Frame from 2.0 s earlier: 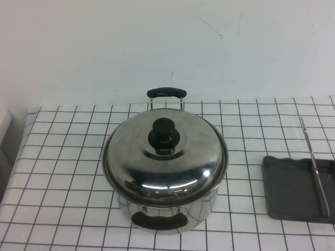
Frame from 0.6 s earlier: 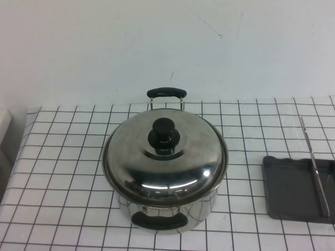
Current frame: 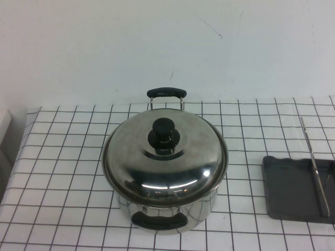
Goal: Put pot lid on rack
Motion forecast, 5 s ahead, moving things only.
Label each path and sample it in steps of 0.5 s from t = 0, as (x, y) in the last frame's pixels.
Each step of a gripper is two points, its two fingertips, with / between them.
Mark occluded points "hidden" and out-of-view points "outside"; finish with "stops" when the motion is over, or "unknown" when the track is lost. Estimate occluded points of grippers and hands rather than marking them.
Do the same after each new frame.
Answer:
steel pot lid with black knob: (165, 156) (165, 156) (165, 156) (165, 156) (165, 156) (165, 156) (166, 127) (202, 104) (216, 107) (230, 110) (238, 111)
robot's left gripper: outside outside outside (83, 73)/(114, 84) (154, 76)/(182, 87) (170, 94)/(190, 101) (177, 54)/(193, 62) (192, 24)/(207, 22) (222, 28)/(230, 24) (219, 38)/(227, 32) (220, 38)/(226, 32)

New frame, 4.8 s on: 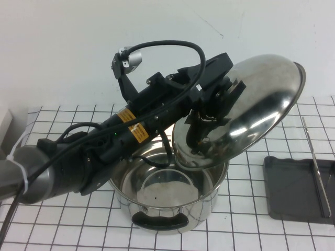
steel pot lid with black knob: (239, 112) (238, 109) (239, 102) (256, 81) (284, 70) (309, 105) (330, 136) (332, 147) (332, 154) stops
robot's left gripper: (219, 38)/(227, 32) (219, 38)/(226, 31) (215, 35)/(221, 26) (211, 33)/(220, 25) (182, 39)/(190, 38) (176, 89)/(176, 89) (177, 107)/(177, 107) (175, 123)/(175, 123) (157, 128)/(157, 128) (48, 130)/(49, 130) outside
robot's right gripper: outside (316, 92)/(327, 102) (252, 44)/(258, 59) (237, 48)/(238, 49) (282, 43)/(285, 43) (310, 114)/(313, 114) (298, 121)/(303, 120) (298, 115)/(316, 112) outside outside outside

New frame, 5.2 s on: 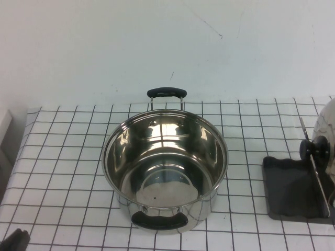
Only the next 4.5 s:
robot's left gripper: (21, 212)/(22, 212) (36, 222)/(37, 222) (39, 224)/(39, 224) (39, 224)/(39, 224) (39, 224)/(39, 224) (39, 224)/(39, 224) (39, 223)/(39, 223) outside outside outside

